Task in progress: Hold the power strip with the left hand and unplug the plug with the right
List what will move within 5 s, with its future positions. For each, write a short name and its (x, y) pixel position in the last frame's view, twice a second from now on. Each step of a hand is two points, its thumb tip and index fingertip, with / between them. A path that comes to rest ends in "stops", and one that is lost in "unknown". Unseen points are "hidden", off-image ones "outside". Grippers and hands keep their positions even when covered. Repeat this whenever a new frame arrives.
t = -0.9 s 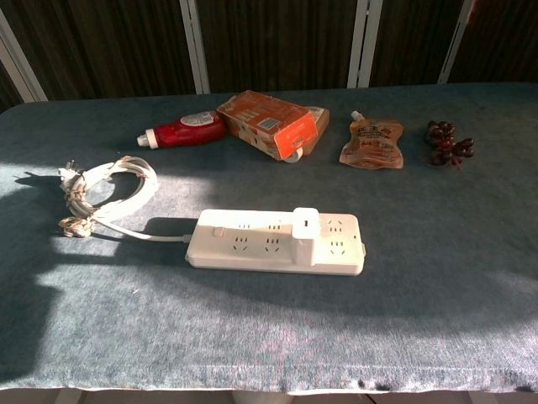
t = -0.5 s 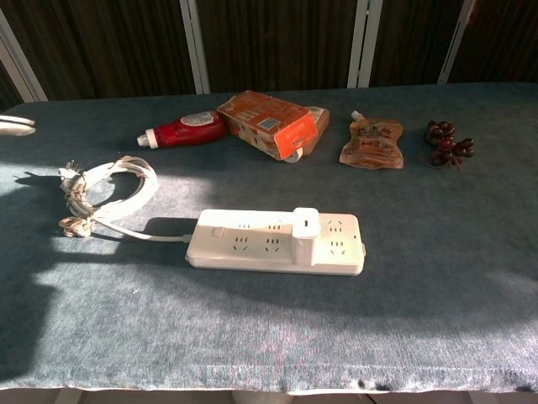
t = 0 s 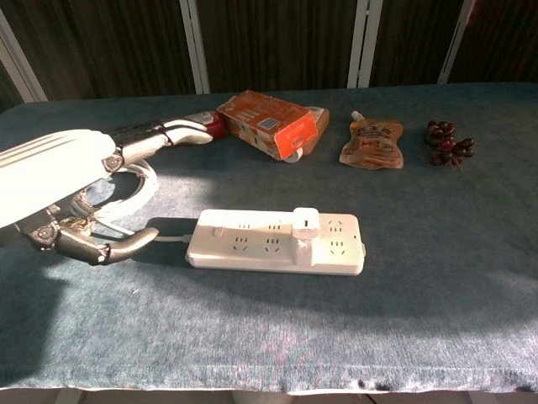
white power strip: (276, 242) (276, 242) (276, 242) (276, 242) (276, 242) (275, 242) (278, 235) (286, 237) (289, 244) (285, 249) (282, 251)
white charger plug: (305, 236) (305, 236) (305, 236) (305, 236) (305, 236) (304, 236) (303, 224) (309, 226) (313, 235) (316, 240) (321, 241)
left robot hand: (158, 231)/(213, 139) (258, 252)/(308, 169) (289, 270)/(336, 197) (303, 273)/(346, 207) (305, 271)/(346, 208) (304, 268)/(334, 222) (305, 256)/(329, 220) (311, 258)/(334, 222) (315, 266)/(340, 229) (316, 271)/(343, 232) (320, 270)/(346, 231)
right robot hand: outside outside outside outside outside outside (536, 139)/(508, 93) (470, 204)/(421, 155) (422, 243)/(361, 205) (406, 252)/(340, 233) (402, 259)/(335, 246)

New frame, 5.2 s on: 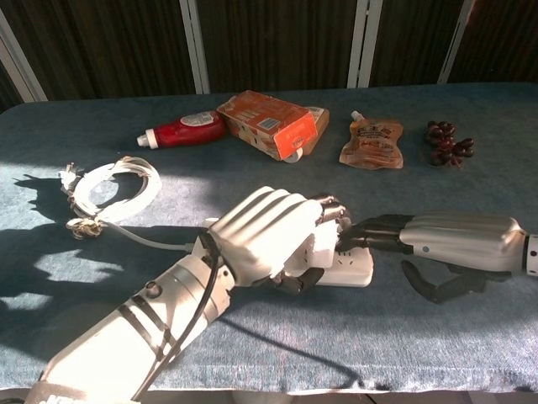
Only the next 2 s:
white charger plug: (324, 241) (310, 186) (147, 136) (109, 214) (88, 234)
left robot hand: (323, 269)/(348, 231) (314, 215)/(341, 173) (157, 164)/(180, 125) (117, 237)/(139, 191) (53, 221)/(74, 158)
right robot hand: (402, 262)/(335, 249) (409, 251)/(340, 237) (479, 159)/(403, 119) outside outside

